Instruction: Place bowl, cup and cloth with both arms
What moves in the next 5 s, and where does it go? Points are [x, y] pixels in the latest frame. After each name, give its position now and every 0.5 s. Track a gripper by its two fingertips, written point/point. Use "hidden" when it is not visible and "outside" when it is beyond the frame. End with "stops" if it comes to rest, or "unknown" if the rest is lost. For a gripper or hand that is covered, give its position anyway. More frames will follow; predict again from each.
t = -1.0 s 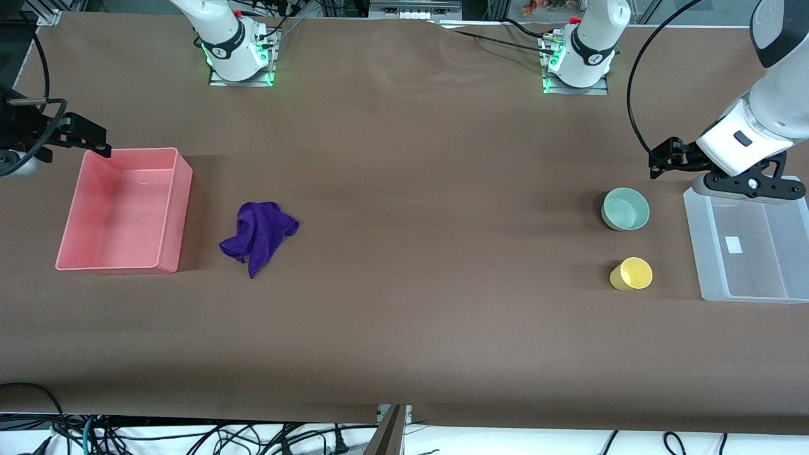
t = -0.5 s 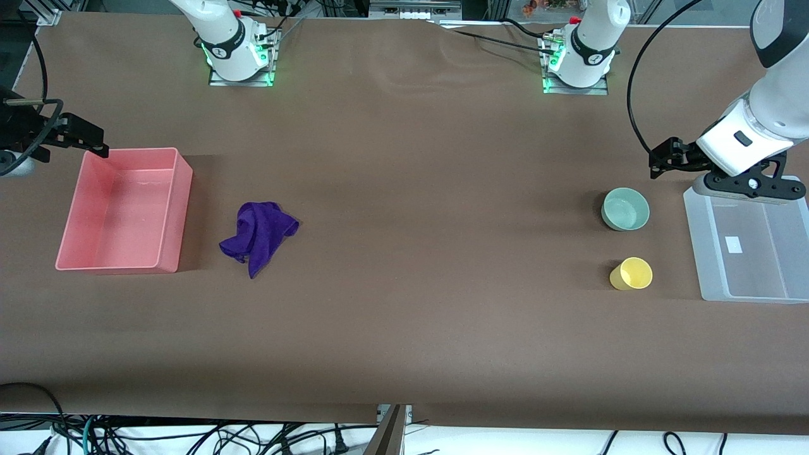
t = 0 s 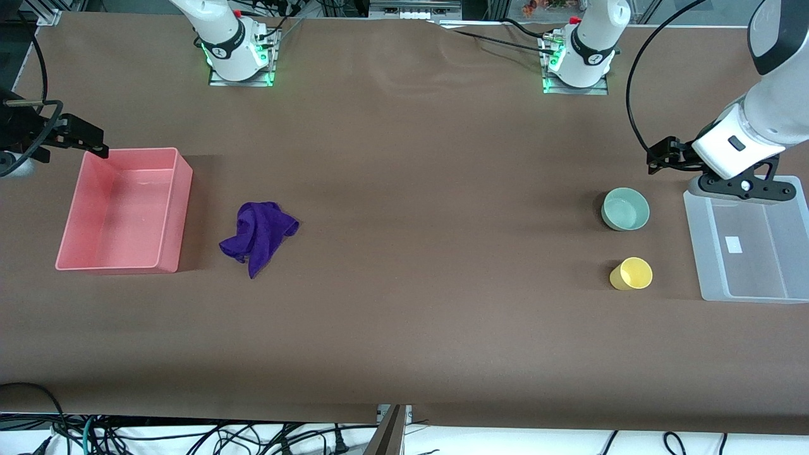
green bowl: [626, 209] [626, 209] [626, 209] [626, 209] [630, 212] [647, 216] [701, 204] [741, 205] [736, 221] [734, 224] hidden
purple cloth: [259, 235] [259, 235] [259, 235] [259, 235] [259, 235] [259, 235] [259, 235] [259, 235] [259, 236] [233, 231] [155, 215]
robot's left gripper: [652, 170]/[702, 176] [656, 184]/[699, 190] [641, 204]/[677, 214] [636, 217]/[656, 226] [643, 223]/[645, 223] [663, 229]/[664, 229] [721, 219]/[722, 219] [774, 216]/[775, 217] [754, 233]/[764, 239] [735, 242]/[773, 264] [645, 255]/[680, 265]
robot's right gripper: [50, 157]/[104, 153] [50, 157]/[103, 153] [49, 157]/[102, 153] [53, 161]/[106, 157] [84, 190]/[132, 184] [152, 233]/[193, 226] [204, 240]/[240, 232] [226, 230]/[258, 222] [241, 229]/[260, 224] [241, 230]/[245, 229] [156, 211]/[160, 210]

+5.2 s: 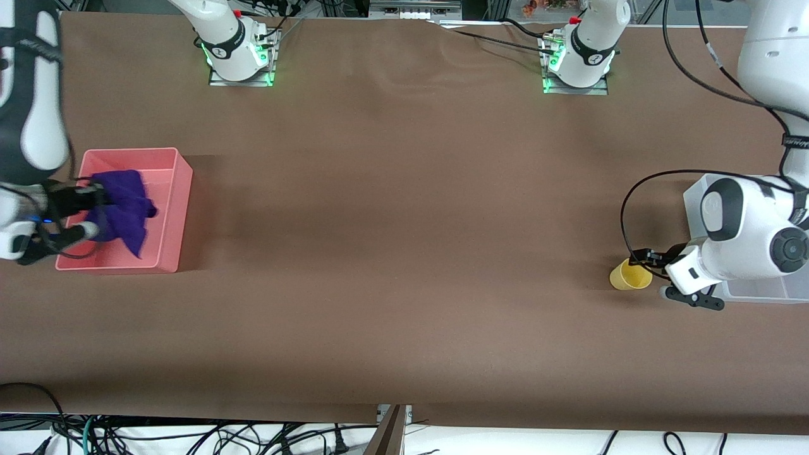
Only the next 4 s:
yellow cup: [631, 273] [672, 255] [714, 237] [740, 225] stops
purple cloth: [120, 209] [129, 207] [138, 205] stops
robot's left gripper: [631, 261]/[662, 268] [635, 268]/[642, 270] [681, 256]/[683, 257] [775, 219]/[777, 220] [765, 222]/[766, 223] [765, 220]/[775, 223] [773, 211]/outside [719, 179]/[774, 193] [683, 179]/[733, 193]
robot's right gripper: [104, 202]/[108, 200] [96, 193]/[99, 191] [96, 202]/[112, 195] [63, 193]/[105, 177] [25, 160]/[82, 145] [31, 168]/[88, 155] [47, 153]/[101, 147] stops

